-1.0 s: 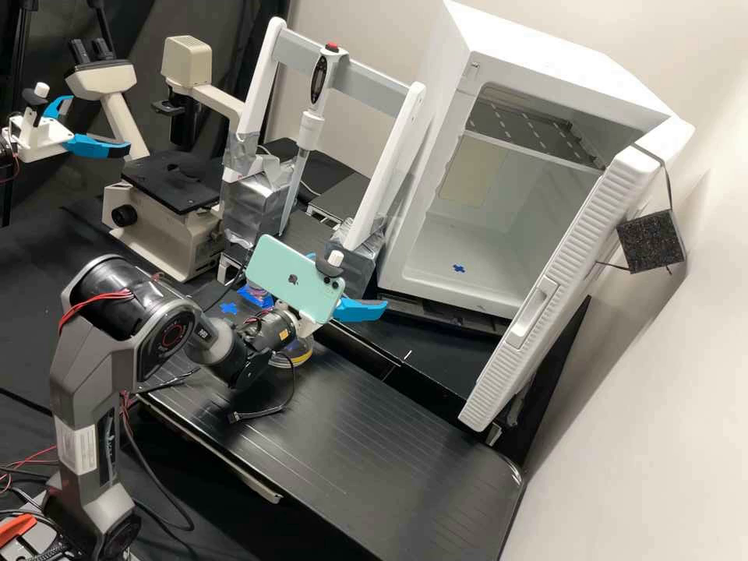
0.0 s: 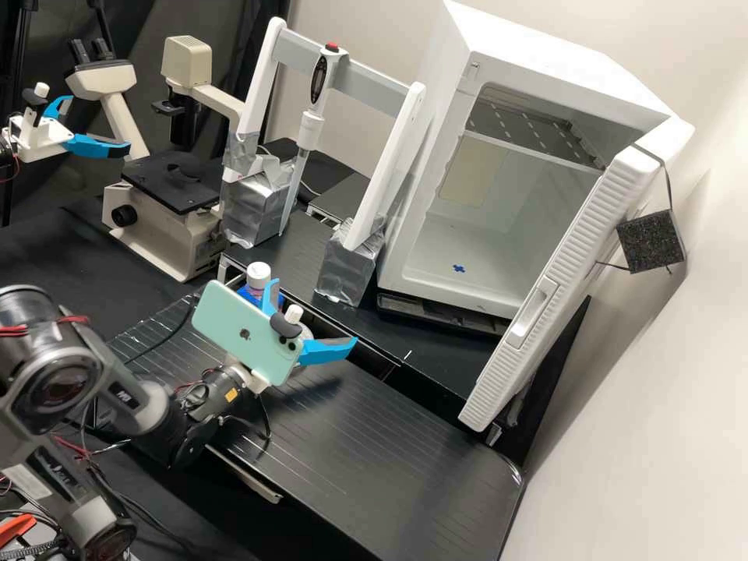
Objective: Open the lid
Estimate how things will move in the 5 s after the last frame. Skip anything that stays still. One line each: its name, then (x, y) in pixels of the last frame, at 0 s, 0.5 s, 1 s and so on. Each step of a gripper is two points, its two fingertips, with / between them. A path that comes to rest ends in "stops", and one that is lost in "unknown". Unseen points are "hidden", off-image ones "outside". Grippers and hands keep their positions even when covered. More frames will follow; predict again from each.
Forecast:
robot's right gripper: (351, 338)/(295, 294) (336, 337)/(275, 298) (328, 344)/(267, 308) (325, 347)/(261, 315) (327, 347)/(263, 314) (330, 350)/(267, 316) (327, 346)/(279, 319) (325, 344)/(276, 317) (325, 343)/(276, 317) (328, 344)/(264, 311) (331, 339)/(265, 305)

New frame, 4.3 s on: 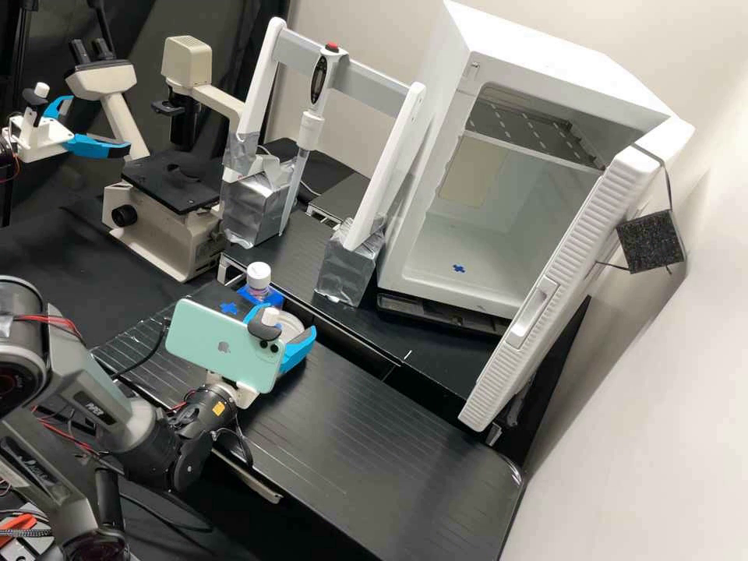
clear petri dish lid: (277, 333) (276, 332) (274, 331) (274, 331) (276, 332) (276, 332) (279, 332) (283, 332) (290, 335) (310, 350) (336, 372)
robot's right gripper: (326, 343)/(267, 312) (335, 345)/(271, 310) (314, 331)/(247, 301) (309, 331)/(243, 302) (325, 345)/(263, 312) (321, 337)/(272, 312) (321, 333)/(273, 308) (324, 333)/(277, 307) (330, 336)/(282, 310) (343, 353)/(295, 320) (393, 417)/(358, 365)

